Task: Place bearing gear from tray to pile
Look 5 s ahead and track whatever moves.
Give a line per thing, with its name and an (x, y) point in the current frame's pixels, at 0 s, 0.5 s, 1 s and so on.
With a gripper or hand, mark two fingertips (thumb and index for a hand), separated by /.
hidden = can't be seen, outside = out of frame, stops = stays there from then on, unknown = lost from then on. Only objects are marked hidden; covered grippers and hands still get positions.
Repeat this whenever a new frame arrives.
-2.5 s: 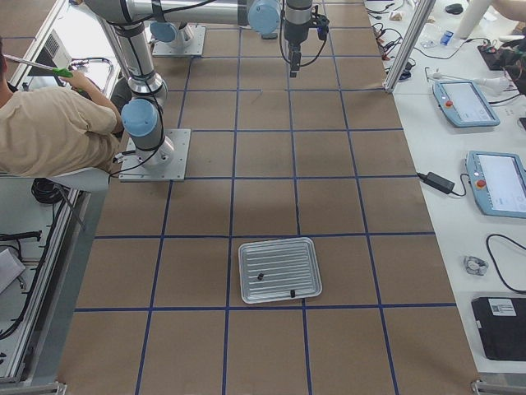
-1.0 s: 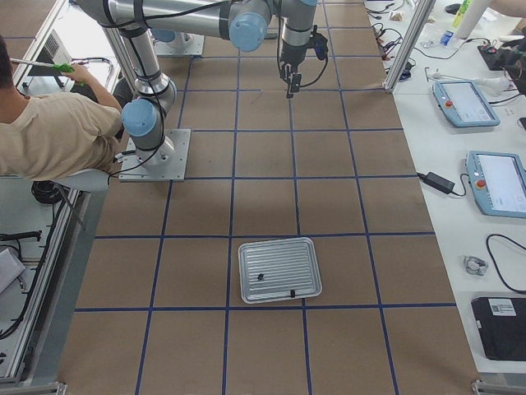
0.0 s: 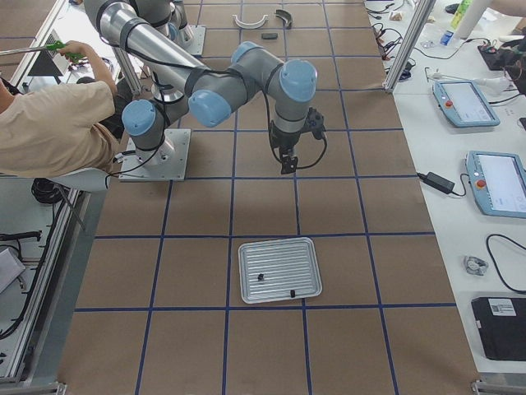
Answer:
small black bearing gear: (261, 276) (261, 276) (261, 276) (261, 276) (261, 276) hidden hidden hidden (293, 231) (293, 196) (293, 129)
hand of seated person on the right: (64, 45)/(58, 51) (66, 49)/(59, 55) (62, 39)/(55, 45) (57, 28)/(50, 34) (52, 17)/(46, 23) (50, 18)/(43, 25) (49, 21)/(41, 29) (48, 23)/(40, 31) (48, 24)/(41, 31) outside outside
robot's right gripper: (274, 159)/(283, 184) (266, 218)/(274, 245) (264, 247)/(272, 273) (261, 256)/(267, 281) (256, 263)/(263, 285) (258, 270)/(262, 283) (258, 275)/(259, 279) (259, 273)/(260, 276) (275, 240)/(276, 244) (291, 184)/(292, 187) (292, 125)/(292, 127)

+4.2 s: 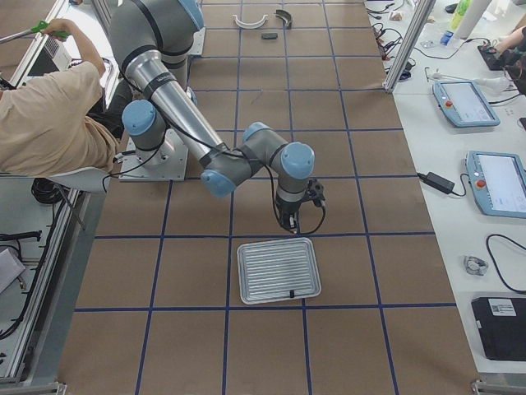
small black bearing gear: (293, 231) (293, 164) (290, 116) (282, 100) (274, 85) (272, 80) (272, 82) hidden hidden hidden (272, 84)
robot's left gripper: outside outside outside outside outside outside (284, 5)/(284, 14) (283, 47)/(283, 56) (278, 65)/(278, 76) (272, 73)/(272, 85) (272, 75)/(271, 87)
robot's right gripper: (285, 216)/(286, 219) (293, 155)/(294, 157) (286, 103)/(286, 105) (275, 80)/(274, 82) (271, 76)/(271, 79) (274, 71)/(271, 83) (280, 86)/(281, 101) (283, 122)/(289, 139) (281, 148)/(291, 166) (271, 189)/(289, 206) (261, 233)/(285, 244)

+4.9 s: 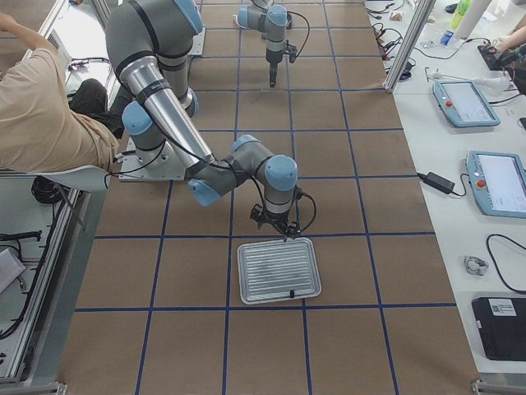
small black bearing gear: (272, 84) (274, 82) (276, 80) (278, 78) hidden hidden (279, 29) stops
robot's left gripper: (272, 75)/(271, 87) (272, 78)/(272, 87) (272, 82)/(272, 86) (278, 73)/(278, 76) (282, 47)/(281, 49) (277, 28)/(277, 30) (278, 28)/(277, 30) (279, 27)/(278, 33) (285, 13)/(283, 20) outside outside
robot's right gripper: (261, 227)/(285, 239) (266, 260)/(292, 266) (270, 276)/(298, 279) (275, 280)/(302, 281) (277, 284)/(304, 283) (279, 288)/(304, 284) (279, 291)/(303, 286) (277, 293)/(301, 289) (277, 294)/(300, 290) (279, 297)/(299, 293) (283, 297)/(295, 295)

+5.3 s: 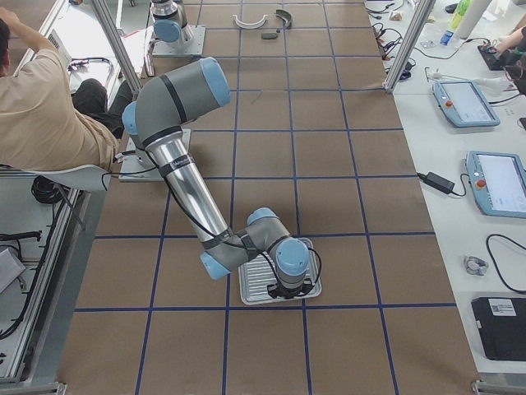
small black bearing gear: hidden hidden hidden hidden hidden (290, 142) (284, 125) (276, 104) (272, 87) (275, 79) (272, 80)
robot's right gripper: (286, 296)/(292, 295) (282, 288)/(288, 288) (286, 267)/(292, 269) (283, 233)/(289, 237) (284, 186)/(289, 190) (285, 146)/(288, 150) (280, 123)/(282, 127) (271, 100)/(271, 103) (270, 83)/(270, 87) (273, 75)/(273, 79) (270, 75)/(270, 78)

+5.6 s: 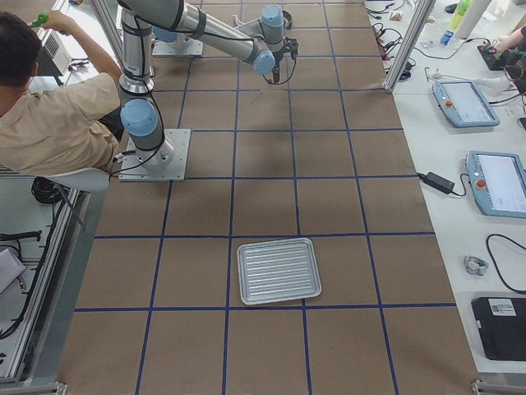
hand of seated person on the right: (47, 16)/(40, 23) (68, 31)/(67, 32) (88, 47)/(94, 42) (95, 61)/(101, 56) (98, 76)/(104, 71) (102, 91)/(107, 87) (103, 93)/(110, 88) (104, 92)/(113, 87) (105, 92)/(115, 86) (104, 94)/(114, 88) (104, 96)/(113, 91)
robot's left gripper: outside outside (280, 4)/(281, 14) (281, 34)/(283, 46) (275, 60)/(276, 72) (270, 71)/(270, 82) (269, 74)/(269, 84) (269, 77)/(268, 85) (272, 79)/(272, 82) (280, 57)/(279, 60) (276, 31)/(276, 33)
robot's right gripper: (273, 71)/(274, 82) (278, 79)/(284, 94) (282, 84)/(289, 101) (290, 75)/(293, 92) (290, 75)/(291, 92) (291, 76)/(291, 92) (290, 76)/(290, 92) (290, 77)/(290, 93) (288, 77)/(289, 93) (290, 69)/(290, 86) (283, 50)/(285, 67)

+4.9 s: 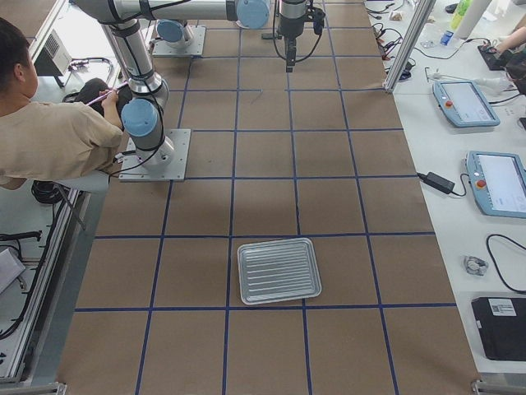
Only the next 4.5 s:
robot's left gripper: (277, 34)/(277, 36) (271, 23)/(271, 26) (269, 27)/(269, 29) (268, 29)/(268, 31) (268, 29)/(268, 31) (270, 24)/(270, 31) (278, 7)/(278, 15) outside outside outside
robot's right gripper: (286, 52)/(287, 69) (277, 52)/(279, 67) (275, 51)/(277, 66) (274, 50)/(276, 64) stops

